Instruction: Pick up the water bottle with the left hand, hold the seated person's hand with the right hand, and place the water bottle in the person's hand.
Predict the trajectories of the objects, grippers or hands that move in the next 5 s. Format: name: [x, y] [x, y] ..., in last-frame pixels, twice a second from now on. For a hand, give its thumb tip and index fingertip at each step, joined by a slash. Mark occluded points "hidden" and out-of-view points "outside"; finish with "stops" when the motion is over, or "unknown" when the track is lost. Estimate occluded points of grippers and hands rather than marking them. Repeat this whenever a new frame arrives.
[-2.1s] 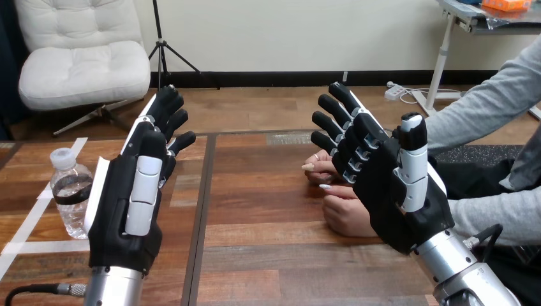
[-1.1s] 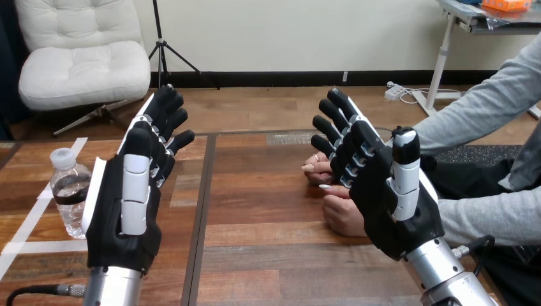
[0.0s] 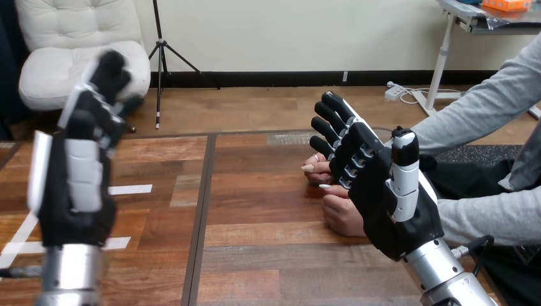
left robot hand: [82, 114]/[110, 53] [31, 109]/[45, 44] [0, 113]/[5, 51] [0, 132]/[1, 83] [0, 142]/[0, 101] [11, 147]/[0, 115] [40, 144]/[0, 127] [69, 162]/[0, 135] [79, 169]/[0, 139] [88, 177]/[1, 143] [100, 188]/[3, 149]
right robot hand: [404, 133]/[326, 95] [404, 133]/[325, 95] [403, 133]/[323, 96] [402, 133]/[322, 98] [401, 133]/[320, 99] [400, 133]/[318, 100] [399, 133]/[316, 102] stops

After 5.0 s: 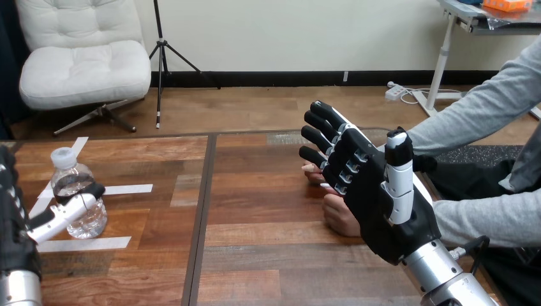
left robot hand: [100, 188]/[3, 149] [104, 203]/[8, 171] [101, 193]/[14, 178] [104, 184]/[26, 179] [108, 185]/[31, 182] [110, 187]/[33, 184] [112, 182]/[36, 180] [115, 176]/[40, 174] [118, 177]/[44, 174] stops

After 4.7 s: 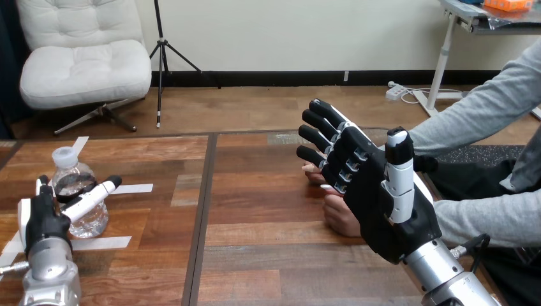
clear plastic water bottle: [79, 194] [80, 194] [81, 193] [82, 193] [84, 192] [86, 192] [87, 192] [89, 192] [90, 193] [87, 195] [84, 196]
left robot hand: [118, 179]/[43, 178] [119, 179]/[45, 176] [122, 179]/[47, 175] [124, 182]/[54, 174] [121, 181]/[68, 174] [117, 180]/[82, 174] [114, 179]/[93, 174] [115, 178]/[95, 174] [116, 178]/[95, 175] [114, 181]/[93, 177] [112, 182]/[90, 178]

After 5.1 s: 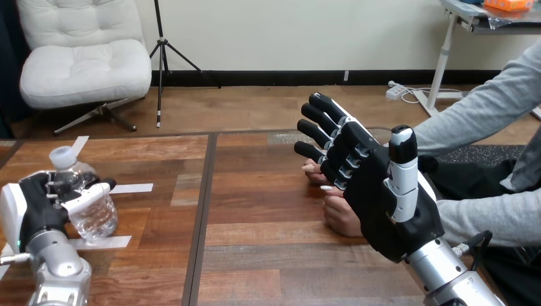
clear plastic water bottle: [84, 195] [84, 188] [90, 194] [106, 214] [115, 217] [123, 214] [126, 198] [127, 182] [128, 166] [131, 158] [134, 152]
left robot hand: [112, 182]/[90, 178] [114, 175]/[91, 172] [120, 183]/[99, 183] [136, 203]/[114, 202] [145, 208]/[121, 205] [155, 205]/[129, 203] [159, 191]/[134, 186] [161, 176]/[136, 170] [163, 162]/[137, 155] [167, 154]/[140, 147] [171, 149]/[142, 139]
right robot hand: [403, 130]/[312, 96] [401, 130]/[311, 100] [397, 132]/[310, 104] [385, 141]/[307, 118] [367, 165]/[309, 147] [353, 178]/[320, 165] [358, 179]/[333, 158] [368, 166]/[346, 141] [378, 151]/[355, 118] [376, 148]/[359, 110] [371, 147]/[363, 107]

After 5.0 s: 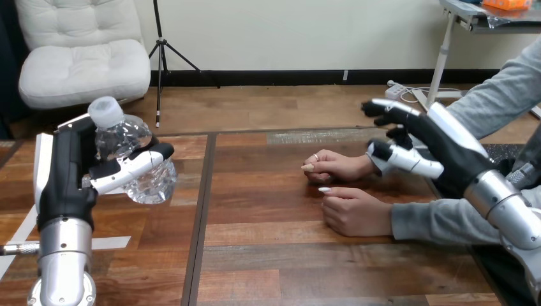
clear plastic water bottle: [134, 152] [132, 146] [131, 140] [130, 140] [130, 142] [129, 141] stops
left robot hand: [171, 149]/[142, 139] [170, 142]/[142, 133] [170, 136]/[142, 126] [169, 136]/[141, 126] [168, 138]/[140, 128] [168, 137]/[140, 128] stops
right robot hand: [371, 147]/[363, 107] [365, 169]/[364, 125] [360, 190]/[365, 143] [364, 198]/[371, 149] [371, 209]/[377, 156] [377, 223]/[377, 166] [381, 233]/[377, 174] [385, 242]/[376, 180] [390, 242]/[379, 180] [395, 241]/[383, 180] [400, 239]/[387, 180]
person's hand without ring (right in image): [321, 189]/[331, 201] [321, 190]/[331, 202] [320, 191]/[331, 202] [320, 191]/[330, 202] [319, 192]/[330, 203] [317, 193]/[328, 204] [316, 194]/[327, 204] [314, 195]/[326, 205] [311, 197]/[324, 206] stops

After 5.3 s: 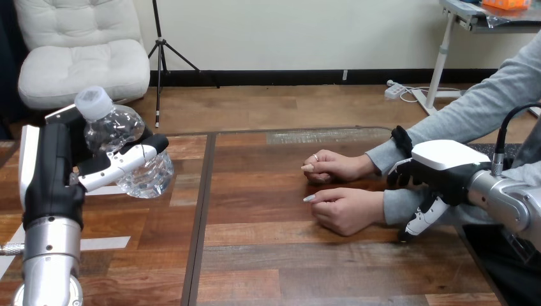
right robot hand: [401, 238]/[389, 181] [400, 237]/[389, 182] [398, 236]/[389, 182] [395, 235]/[388, 183] [391, 232]/[385, 183] [383, 230]/[382, 183] [377, 231]/[379, 183] [376, 233]/[377, 183] [379, 243]/[377, 183] [384, 246]/[379, 184] [387, 248]/[381, 185]
person's hand without ring (right in image): [307, 199]/[322, 206] [306, 199]/[321, 207] [306, 200]/[321, 207] [305, 200]/[320, 207] [305, 201]/[320, 207] [304, 202]/[320, 208] [303, 203]/[319, 208] [302, 204]/[319, 210] [300, 206]/[317, 211] stops

